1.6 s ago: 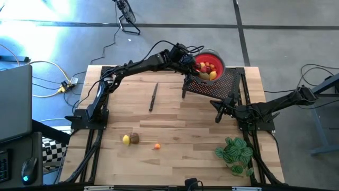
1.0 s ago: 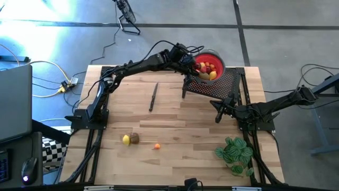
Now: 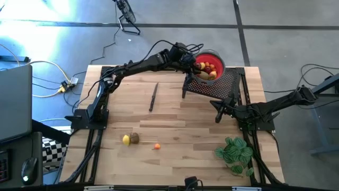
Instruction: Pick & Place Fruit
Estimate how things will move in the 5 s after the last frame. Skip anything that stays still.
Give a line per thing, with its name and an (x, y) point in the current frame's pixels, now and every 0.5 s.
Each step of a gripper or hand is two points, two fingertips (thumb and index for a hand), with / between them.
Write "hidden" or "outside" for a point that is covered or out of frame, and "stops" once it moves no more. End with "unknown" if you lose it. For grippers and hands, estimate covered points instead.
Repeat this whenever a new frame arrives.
robot's left gripper: (199, 70)/(200, 72) (199, 69)/(199, 71) (199, 68)/(199, 70) (197, 72)/(197, 72) (196, 85)/(196, 85) (191, 98)/(191, 98) (175, 96)/(175, 96) (166, 96)/(166, 96) (162, 97)/(162, 97) stops

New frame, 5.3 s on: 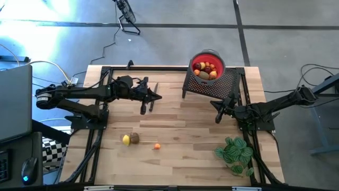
robot's left gripper: (162, 97)/(162, 97) (162, 97)/(162, 97) (162, 97)/(162, 97) (159, 105)/(159, 105) (158, 121)/(158, 121) (157, 123)/(157, 124) (155, 126)/(153, 134) (154, 128)/(151, 136) (154, 128)/(152, 136) (155, 128)/(153, 137) (153, 137)/(151, 145)

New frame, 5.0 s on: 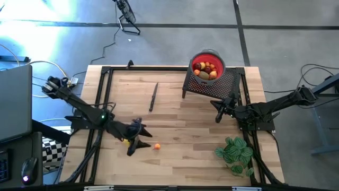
small orange-red fruit: (157, 146) (157, 146) (157, 146) (157, 146) (157, 146) (158, 147) (158, 147) (160, 146) (170, 131) (182, 104) (184, 85)
hand on the left: outside outside outside outside outside outside outside outside (213, 9)/(211, 14) (195, 31)/(196, 36) (187, 40)/(190, 44)
hand on the right: outside outside outside outside outside (301, 10)/(305, 12) (285, 7)/(287, 12) (258, 23)/(261, 29) (246, 36)/(250, 41) (240, 33)/(243, 36) (229, 23)/(230, 28)
robot's left gripper: (153, 137)/(151, 145) (155, 137)/(155, 146) (155, 135)/(155, 144) (155, 136)/(156, 145) (157, 141)/(158, 149) (158, 143)/(158, 151) (157, 144)/(158, 150) (159, 144)/(159, 149) (170, 131)/(170, 136) (183, 98)/(184, 103) (183, 83)/(184, 88)

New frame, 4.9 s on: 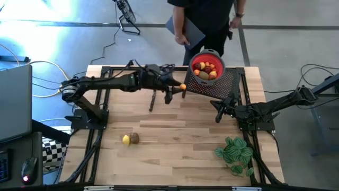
small orange-red fruit: (183, 87) (187, 77) (195, 67) (204, 61) (205, 65) (208, 77) stops
hand on the left: (186, 40)/(189, 45) (189, 39)/(192, 43) (190, 35)/(193, 39) (191, 31)/(194, 34) (197, 30)/(201, 34) stops
hand on the right: (230, 25)/(231, 29) (223, 18)/(224, 22) (219, 13)/(219, 17) outside outside outside outside outside outside outside outside
robot's left gripper: (183, 85)/(184, 90) (183, 74)/(184, 78) (197, 64)/(198, 68) (204, 59)/(206, 63) (204, 64)/(206, 67) (204, 64)/(207, 71) (199, 64)/(201, 69) (198, 82)/(198, 82) (201, 106)/(201, 106) (185, 115)/(185, 115) (157, 118)/(157, 118)

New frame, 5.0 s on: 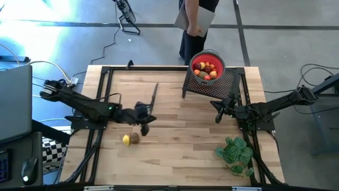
hand on the left: (199, 29)/(202, 32) (207, 31)/(209, 34) (234, 26)/(235, 30) (261, 22)/(262, 26) (289, 17)/(288, 21) (323, 17)/(320, 21) outside outside outside outside outside
robot's left gripper: (157, 118)/(157, 118) (134, 126)/(134, 126) (123, 137)/(123, 137) (121, 136)/(123, 138) (118, 135)/(127, 139) (118, 131)/(127, 137) (120, 134)/(130, 140) (122, 136)/(131, 142) (123, 136)/(131, 143) stops

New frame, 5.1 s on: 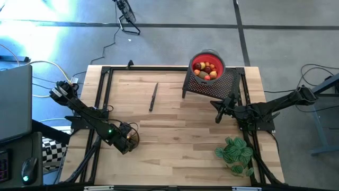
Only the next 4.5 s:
yellow lemon: (126, 140) (126, 140) (126, 140) (129, 141) (139, 131) (154, 113) (162, 94) (171, 81) (186, 68) (201, 59)
robot's left gripper: (124, 137)/(130, 142) (124, 139)/(130, 143) (125, 140)/(131, 145) (126, 139)/(131, 145) (137, 132)/(141, 139) (154, 111)/(157, 118) (163, 87)/(165, 94) (171, 76)/(174, 83) (186, 64)/(190, 71) (201, 56)/(204, 62)

